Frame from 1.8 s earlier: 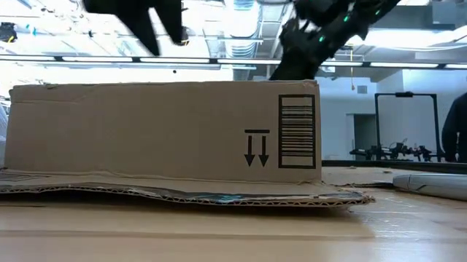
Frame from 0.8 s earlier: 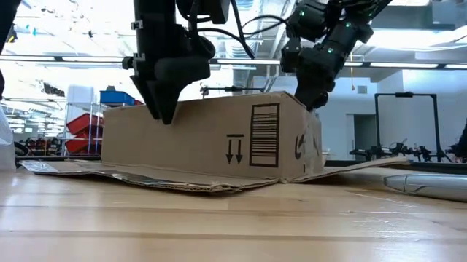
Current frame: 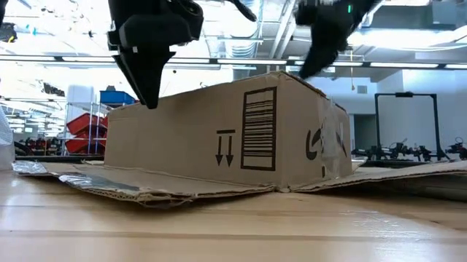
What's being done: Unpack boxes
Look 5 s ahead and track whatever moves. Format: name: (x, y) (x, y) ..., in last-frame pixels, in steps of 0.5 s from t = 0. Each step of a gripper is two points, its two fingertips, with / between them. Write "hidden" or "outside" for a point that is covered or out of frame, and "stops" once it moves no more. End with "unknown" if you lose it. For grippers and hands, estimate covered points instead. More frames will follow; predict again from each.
brown cardboard box: (228, 138) (248, 135) (226, 128) (211, 130) (206, 132) (229, 135) (237, 135) (235, 135) (240, 136) (249, 137) (239, 136)
gray utility knife: (427, 187) (431, 187) (398, 185) hidden hidden hidden hidden hidden hidden hidden hidden
left gripper: (153, 108)/(144, 104) (157, 110)/(162, 106) (167, 99)/(178, 98) (181, 67)/(190, 66) (157, 65)/(164, 64) (158, 96)/(165, 92) (163, 101)/(168, 98) (168, 104)/(172, 101) (156, 112)/(163, 109) (131, 110)/(140, 107) (121, 82)/(128, 79)
right gripper: (301, 79)/(307, 76) (334, 114)/(346, 114) (336, 95)/(351, 100) (322, 79)/(333, 82) (318, 102)/(329, 102) (324, 123)/(336, 124) (322, 106)/(328, 106) (330, 120)/(337, 120) (341, 132)/(351, 133) (353, 124)/(365, 124) (365, 112)/(379, 112)

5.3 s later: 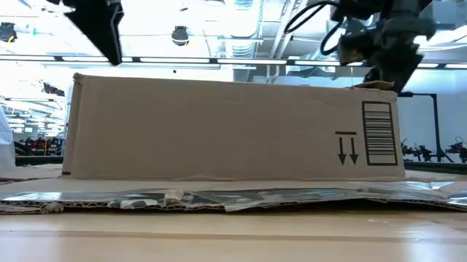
left gripper: (115, 65)/(120, 62) (156, 51)/(160, 49) (160, 37)/(165, 34) (148, 39)/(153, 37) (145, 40)/(150, 37) (142, 41)/(147, 38) (142, 41)/(147, 38) (174, 15)/(179, 12) outside outside outside
right gripper: (372, 106)/(388, 105) (390, 51)/(425, 53) outside outside outside (446, 70)/(454, 69) (451, 68)/(459, 66) outside outside outside (262, 12)/(270, 9)

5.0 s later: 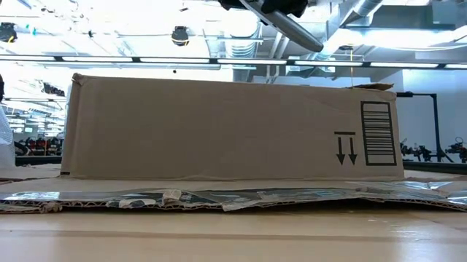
gray utility knife: (278, 20) (278, 20) (278, 20) (277, 19) (275, 20) (274, 21) (272, 21) (271, 23) (249, 46) (248, 19) (255, 5)
left gripper: outside outside (264, 18)/(265, 10) (263, 18)/(264, 10) (262, 19)/(263, 9) (261, 21)/(262, 9) (260, 23)/(261, 13) (260, 24)/(261, 15) (239, 37)/(243, 31) (237, 20)/(237, 10) (241, 7)/(241, 1)
right gripper: (262, 12)/(270, 9) (262, 12)/(270, 9) (262, 12)/(270, 9) (261, 11)/(269, 9) (259, 12)/(267, 10) (258, 14)/(266, 12) (257, 14)/(265, 12) (255, 16)/(263, 14) (285, 38)/(290, 34) (299, 29)/(303, 10) (299, 5)/(305, 1)

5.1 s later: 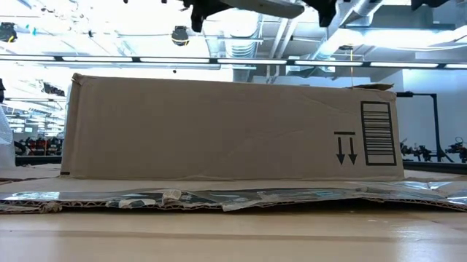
right gripper: (298, 0)/(305, 0) (289, 2)/(294, 0) (287, 1)/(293, 0) outside outside outside outside outside outside outside outside

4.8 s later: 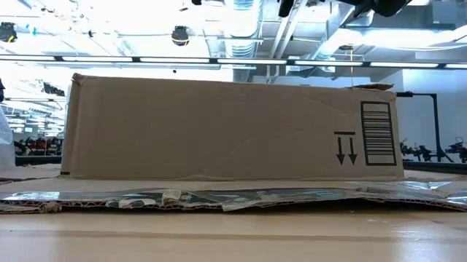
brown cardboard box: (233, 135) (233, 135) (233, 135) (224, 135) (198, 134) (180, 135) (187, 135) (185, 135) (177, 134) stops
gray utility knife: hidden hidden (303, 5) (342, 27) (341, 67) (346, 81) (341, 83) (340, 86) (337, 82) stops
left gripper: outside outside (222, 22)/(226, 21) (187, 105)/(196, 103) (141, 105)/(150, 103) (105, 114)/(116, 111) (108, 113)/(119, 111) (109, 109)/(120, 107) (142, 82)/(136, 76) (178, 56)/(148, 44) (195, 65)/(170, 51)
right gripper: outside outside (312, 6)/(316, 4) (346, 17)/(350, 29) (343, 58)/(350, 68) (341, 78)/(348, 85) (334, 80)/(340, 86) (333, 84)/(340, 89) (334, 80)/(340, 86) stops

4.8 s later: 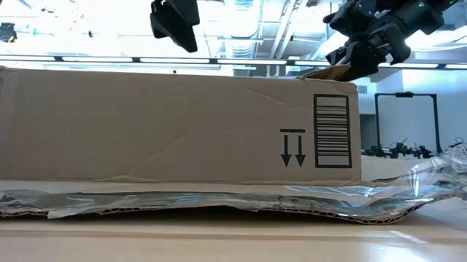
brown cardboard box: (174, 134) (178, 135) (214, 136) (274, 135) (289, 119) (304, 104) (320, 89) (314, 72) (299, 47) (286, 101) (277, 132)
gray utility knife: (335, 80) (335, 79) (350, 76) (375, 72) (379, 49) (382, 25) (386, 2) hidden hidden hidden (361, 64)
left gripper: (193, 52)/(158, 38) (197, 84)/(187, 70) (205, 103)/(205, 90) (216, 114)/(214, 104) (221, 108)/(216, 100) (227, 103)/(219, 96) (232, 98)/(222, 92) (226, 87)/(216, 82) outside outside (171, 79)/(174, 70)
right gripper: (331, 78)/(338, 84) (331, 77)/(337, 83) (348, 75)/(348, 78) (378, 71)/(366, 68) (384, 50)/(373, 48) (389, 29)/(380, 27) (395, 9)/(387, 6) outside outside outside (366, 62)/(355, 59)

